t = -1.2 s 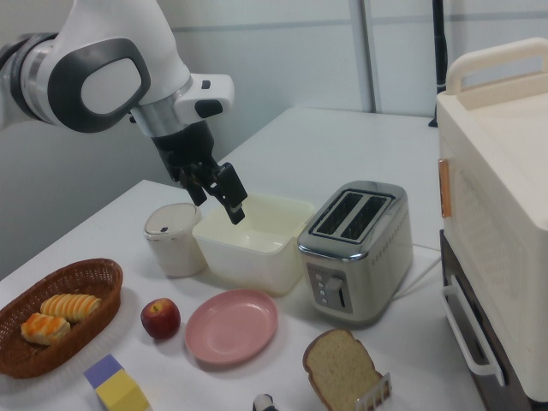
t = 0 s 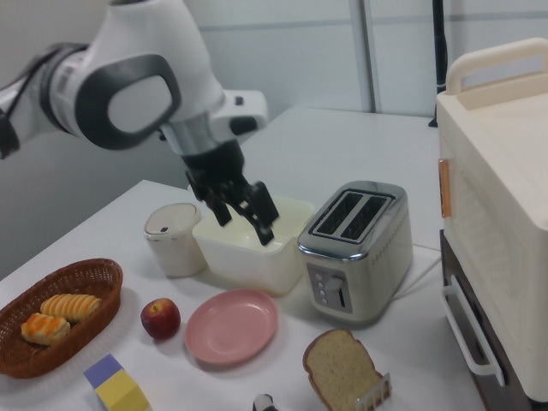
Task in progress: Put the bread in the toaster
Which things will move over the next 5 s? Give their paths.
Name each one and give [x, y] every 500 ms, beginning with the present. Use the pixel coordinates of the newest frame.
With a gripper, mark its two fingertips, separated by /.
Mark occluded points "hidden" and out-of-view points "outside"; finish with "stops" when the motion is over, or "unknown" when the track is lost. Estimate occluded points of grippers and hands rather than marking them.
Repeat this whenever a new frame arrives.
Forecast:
slice of bread: [345, 375] [345, 375] [345, 375] [345, 375] [346, 375] [347, 375] [348, 375] [345, 318] [338, 263] [324, 220] [313, 188]
gripper: [268, 241]/[230, 224] [312, 303]/[271, 287] [341, 333]/[300, 319] [345, 344]/[307, 329] [350, 360]/[314, 346] [342, 366]/[334, 362] [342, 360]/[336, 358] [337, 321]/[331, 319] [331, 231]/[326, 229] [319, 176]/[314, 175] [305, 182]/[300, 182]

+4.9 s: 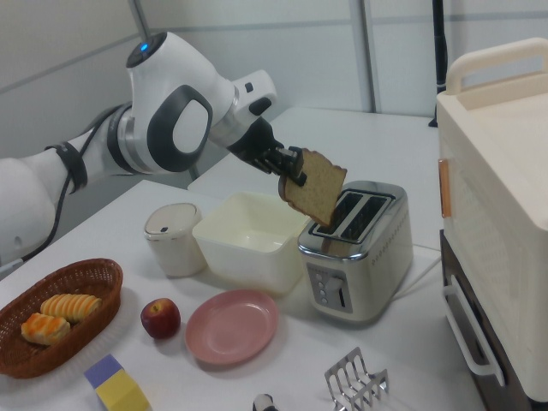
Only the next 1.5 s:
slice of bread: [313, 186] [316, 196] [324, 205] [337, 213]
gripper: [304, 181]/[299, 180] [308, 191]/[303, 191] [312, 199]/[302, 198] [328, 202]/[293, 199]

